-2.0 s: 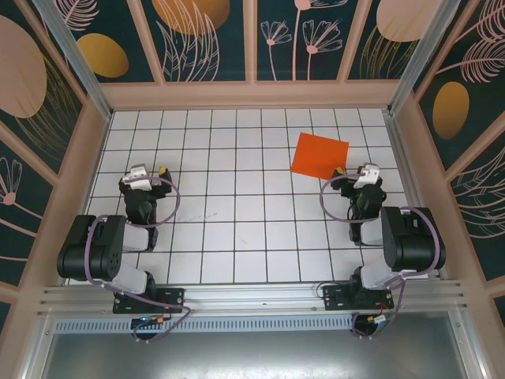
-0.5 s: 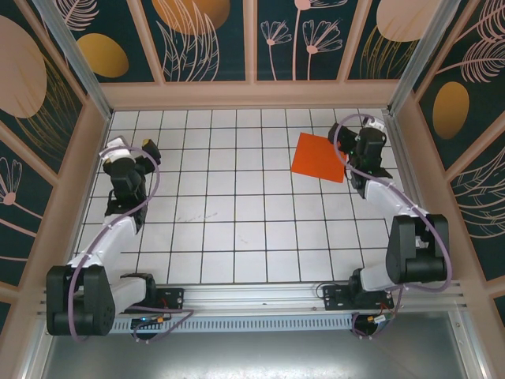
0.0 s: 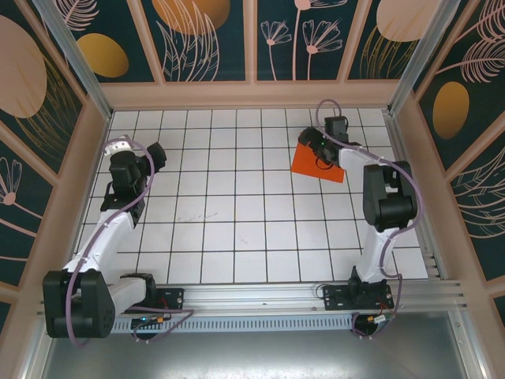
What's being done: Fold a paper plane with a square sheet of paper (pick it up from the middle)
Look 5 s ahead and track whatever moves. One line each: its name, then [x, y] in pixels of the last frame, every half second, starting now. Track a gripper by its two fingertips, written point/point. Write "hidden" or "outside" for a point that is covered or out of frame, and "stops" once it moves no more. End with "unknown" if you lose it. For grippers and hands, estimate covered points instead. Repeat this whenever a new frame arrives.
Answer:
orange paper sheet: [320, 157] [320, 157] [290, 184] [284, 196] [282, 201] [282, 200] [264, 194] [250, 193] stops
robot's left gripper: [127, 159]/[153, 146] [133, 161]/[158, 149] [134, 162]/[159, 151] [137, 164]/[162, 153] [145, 164]/[169, 153] [145, 164]/[169, 153] [155, 166]/[176, 154] [192, 187]/[202, 174] [224, 197]/[228, 190] [235, 196]/[237, 191] [236, 193]/[236, 192]
robot's right gripper: [304, 138]/[320, 151] [298, 145]/[314, 158] [266, 178]/[285, 187] [266, 188]/[291, 195] [269, 195]/[294, 195] [272, 197]/[294, 196] [267, 194]/[276, 194] [247, 181]/[251, 184] [251, 185]/[254, 189] stops

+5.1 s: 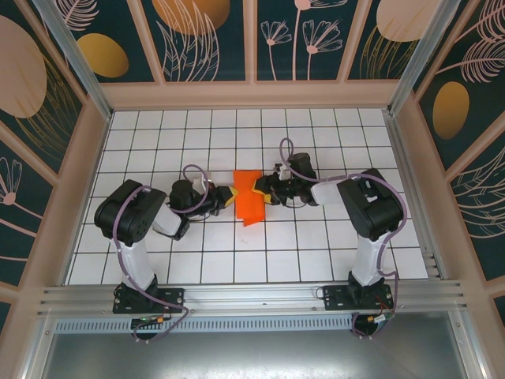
orange paper sheet: [249, 197] [256, 201] [262, 203] stops
robot's left gripper: [237, 193]/[237, 193] [244, 196]/[244, 195] [251, 198]/[251, 197] [251, 201]/[251, 200] [238, 190]/[247, 183] [215, 185]/[236, 176] [230, 190]/[245, 183] [248, 199]/[254, 195] [258, 200]/[259, 199] [257, 204]/[257, 203] [257, 204]/[257, 204]
robot's right gripper: [252, 189]/[257, 195] [255, 193]/[268, 201] [263, 195]/[276, 201] [267, 201]/[277, 205] [270, 203]/[277, 206] [270, 204]/[278, 207] [270, 205]/[278, 208] [270, 205]/[278, 208] [270, 205]/[278, 208] [269, 204]/[278, 207] [273, 189]/[285, 194]

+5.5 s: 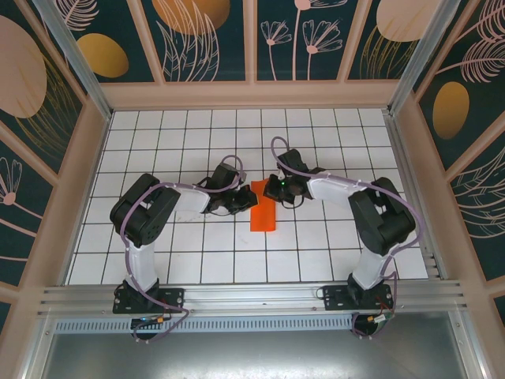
robot's right gripper: [266, 194]/[266, 195] [263, 200]/[263, 200] [280, 202]/[280, 202] [271, 198]/[272, 198] [276, 196]/[276, 196] [267, 189]/[267, 189] [279, 184]/[280, 184] [273, 182]/[273, 182] [287, 175]/[287, 175] [269, 199]/[269, 199] [267, 208]/[267, 208]

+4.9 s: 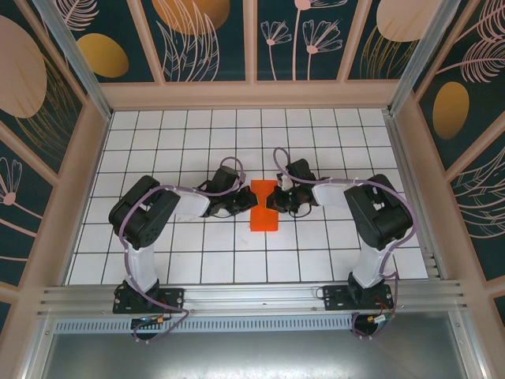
orange paper sheet: [264, 205] [264, 205] [264, 205] [264, 205] [263, 205] [245, 205] stops
robot's left gripper: [255, 205]/[256, 204] [255, 205]/[255, 204] [255, 205]/[255, 204] [255, 205]/[255, 205] [254, 203]/[254, 203] [237, 204]/[237, 204] [253, 186]/[253, 186] [255, 192]/[255, 192] [254, 195]/[254, 195] stops
robot's right gripper: [266, 207]/[267, 207] [275, 217]/[276, 217] [266, 208]/[266, 208] [272, 227]/[273, 227] [280, 218]/[280, 218] [266, 203]/[266, 203] [259, 204]/[259, 204] [255, 206]/[256, 206] [255, 207]/[256, 207] [255, 207]/[256, 207] [261, 218]/[261, 218]

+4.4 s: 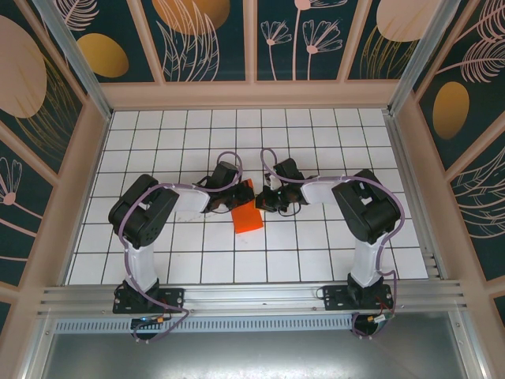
robot's left gripper: [253, 196]/[253, 196] [252, 196]/[252, 196] [252, 196]/[252, 196] [252, 196]/[252, 196] [252, 196]/[252, 196] [256, 194]/[257, 194] [258, 192]/[259, 192] [257, 193]/[258, 193] [249, 185]/[249, 185] [238, 167]/[239, 167] [208, 158]/[222, 153]
robot's right gripper: [255, 207]/[256, 207] [259, 215]/[259, 215] [265, 224]/[265, 224] [255, 212]/[255, 213] [263, 226]/[263, 226] [256, 213]/[256, 214] [257, 214]/[257, 214] [258, 215]/[259, 215] [259, 216]/[259, 216] [261, 218]/[261, 218] [252, 208]/[255, 209]

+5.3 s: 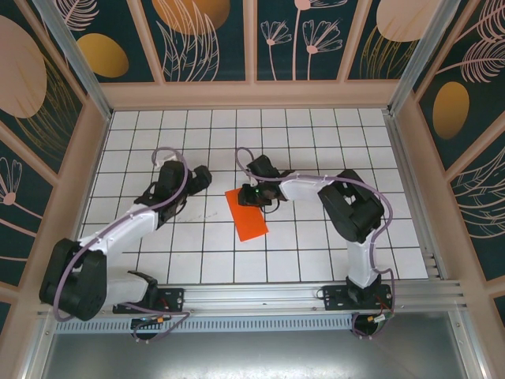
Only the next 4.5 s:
orange paper sheet: [246, 213] [253, 204] [257, 203] stops
robot's left gripper: [181, 183]/[204, 172] [186, 199]/[207, 187] [210, 211]/[228, 199] [225, 215]/[243, 203] [236, 219]/[250, 209] [239, 218]/[253, 208] [241, 218]/[254, 209] [244, 215]/[255, 208] [245, 211]/[252, 207] [247, 209]/[248, 208]
robot's right gripper: [241, 201]/[246, 202] [257, 188]/[262, 190] [263, 182]/[270, 184] [265, 183]/[272, 185] [266, 183]/[272, 185] [266, 183]/[272, 185] [267, 183]/[272, 185] [264, 184]/[269, 186] [261, 186]/[266, 187] [267, 186]/[271, 187]

